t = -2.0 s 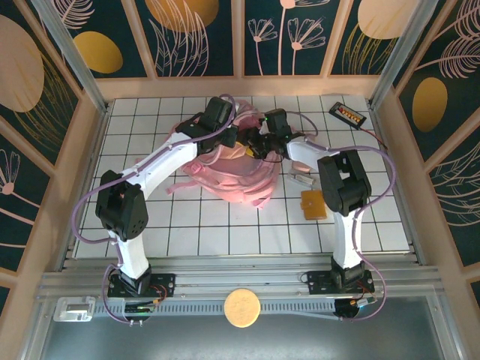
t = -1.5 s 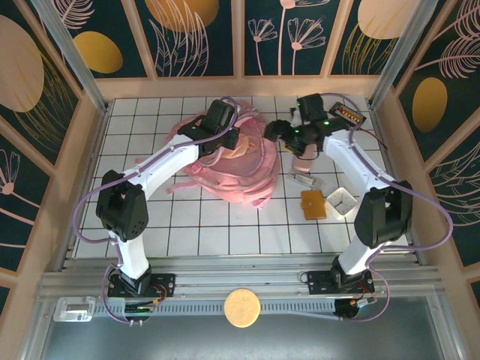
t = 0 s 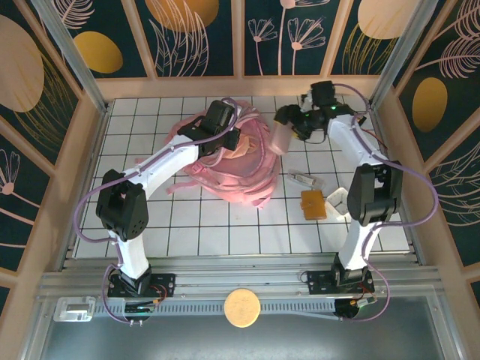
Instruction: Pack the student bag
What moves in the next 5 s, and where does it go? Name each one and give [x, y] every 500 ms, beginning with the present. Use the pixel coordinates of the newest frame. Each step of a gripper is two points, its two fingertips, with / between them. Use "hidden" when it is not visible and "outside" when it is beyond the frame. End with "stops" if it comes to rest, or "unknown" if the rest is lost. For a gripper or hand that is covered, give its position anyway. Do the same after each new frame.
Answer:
pink backpack: [226, 152] [227, 150] [227, 149] [227, 149] [227, 148] [228, 149] [229, 149] [233, 147] stops
pink rectangular case: [281, 137] [242, 142] [233, 145] hidden hidden hidden hidden hidden hidden hidden hidden
robot's left gripper: [231, 133]/[233, 134] [232, 128]/[233, 128] [230, 127]/[231, 127] [209, 137]/[234, 139] [186, 159]/[199, 146] [189, 158]/[197, 147] [198, 150]/[199, 149] [207, 158]/[208, 158] [210, 155]/[210, 154] stops
robot's right gripper: [276, 122]/[287, 132] [231, 130]/[238, 142] [234, 134]/[249, 151] [277, 144]/[293, 161] [249, 157]/[268, 168] [251, 155]/[272, 165] [244, 158]/[262, 165] [269, 138]/[276, 143] [237, 168]/[253, 169] [234, 180]/[247, 180] [232, 177]/[242, 176]

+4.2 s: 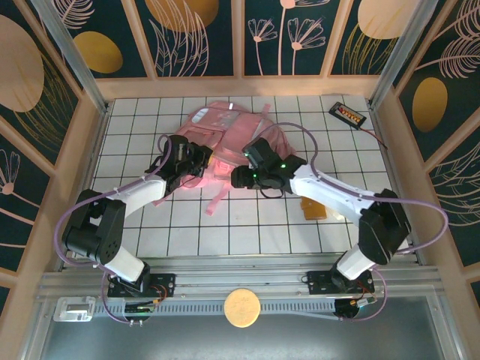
pink backpack: [233, 146] [233, 146] [234, 146] [234, 146] [231, 147] [224, 148] stops
robot's left gripper: [212, 153]/[212, 153] [212, 153]/[212, 153] [212, 153]/[212, 152] [212, 152]/[212, 152] [212, 155]/[212, 154] [197, 154]/[197, 154] [198, 153]/[198, 152] [198, 154]/[198, 154] [198, 154]/[198, 154] [197, 156]/[197, 156] [197, 146]/[199, 144]
robot's right gripper: [236, 180]/[250, 180] [233, 179]/[244, 179] [234, 176]/[242, 176] [238, 173]/[238, 173] [259, 172]/[259, 172] [272, 166]/[272, 166] [229, 174]/[246, 175] [234, 175]/[243, 176] [239, 179]/[240, 179] [256, 177]/[256, 177] [261, 169]/[261, 169]

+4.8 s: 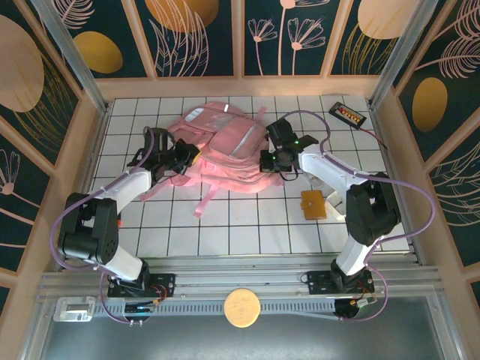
robot's left gripper: [198, 153]/[198, 152] [186, 139]/[194, 126] [208, 168]/[213, 156] [210, 163]/[212, 160] [208, 164]/[208, 163] [199, 162]/[199, 162] stops
robot's right gripper: [265, 167]/[265, 167] [235, 174]/[235, 174] [226, 173]/[226, 173] [223, 175]/[223, 175] [248, 168]/[248, 168] [258, 167]/[258, 167] [232, 177]/[242, 176] [229, 178]/[238, 177] [224, 179]/[229, 178] [230, 176]/[230, 176] [258, 167]/[258, 167]

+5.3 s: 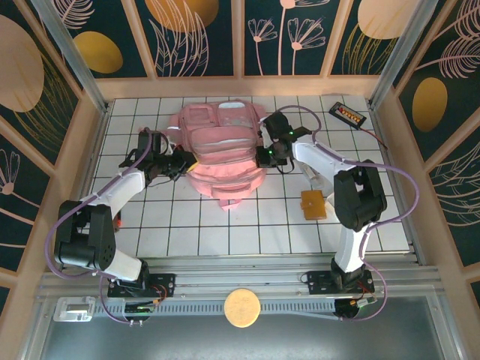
robot's left gripper: [196, 161]/[196, 161] [172, 146]/[180, 135] [173, 169]/[182, 149] [195, 165]/[202, 148] [201, 171]/[206, 158] [204, 162]/[204, 162] [204, 161]/[204, 161] [197, 165]/[202, 158] [191, 148]/[203, 130] [194, 154]/[205, 136] [199, 153]/[203, 146]
robot's right gripper: [260, 164]/[260, 164] [228, 172]/[228, 172] [220, 174]/[221, 174] [221, 175]/[221, 175] [221, 178]/[221, 178] [230, 176]/[230, 176] [257, 156]/[257, 156] [261, 150]/[278, 149] [243, 136]/[260, 131] [238, 141]/[252, 137] [238, 152]/[247, 140]

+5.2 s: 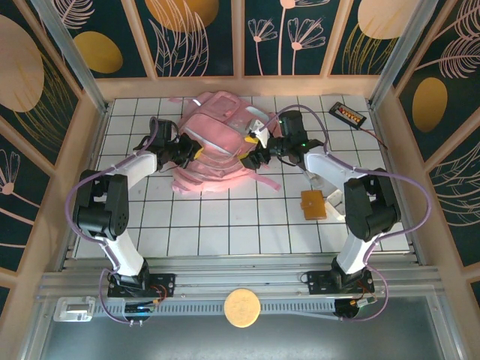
pink backpack: [223, 142] [222, 142] [222, 142] [222, 142] [223, 142] [226, 142] [230, 145] [234, 148] [238, 151] [241, 151] [243, 151]
robot's left gripper: [201, 150]/[201, 150] [201, 148]/[201, 148] [201, 148]/[201, 148] [200, 149]/[200, 149] [200, 149]/[200, 149] [204, 149]/[204, 149] [213, 157]/[216, 147] [197, 150]/[213, 134] [211, 157]/[218, 152] [220, 160]/[225, 155] [220, 163]/[229, 152]
robot's right gripper: [238, 158]/[245, 141] [240, 166]/[245, 150] [237, 162]/[241, 148] [236, 162]/[239, 154] [237, 160]/[237, 160] [227, 170]/[227, 169] [233, 165]/[233, 165] [271, 158]/[271, 158] [272, 163]/[272, 163] [252, 169]/[252, 169] [232, 173]/[232, 173]

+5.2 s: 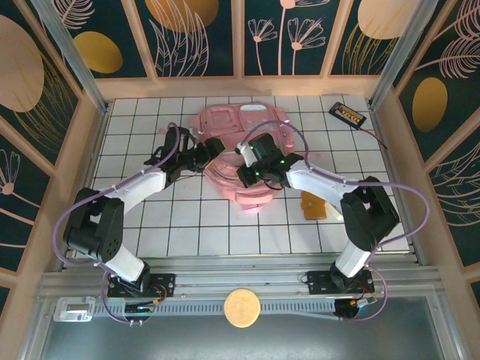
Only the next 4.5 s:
pink backpack: [245, 151] [250, 154] [256, 156] [259, 157] [259, 157] [260, 158] [258, 156] [251, 153] [247, 152] [247, 152]
robot's left gripper: [213, 158]/[224, 148] [215, 156]/[222, 150] [230, 150]/[238, 145] [240, 154]/[240, 154] [241, 156]/[241, 156] [239, 154]/[239, 154] [236, 153]/[236, 153] [215, 147]/[226, 136] [206, 129]/[225, 119] [231, 119]/[255, 120]
robot's right gripper: [240, 174]/[240, 174] [251, 178]/[251, 178] [271, 179]/[271, 179] [268, 184]/[268, 184] [253, 188]/[253, 188] [240, 181]/[240, 181] [232, 175]/[232, 175] [215, 158]/[230, 177] [205, 158]/[223, 165] [266, 149]/[288, 157]

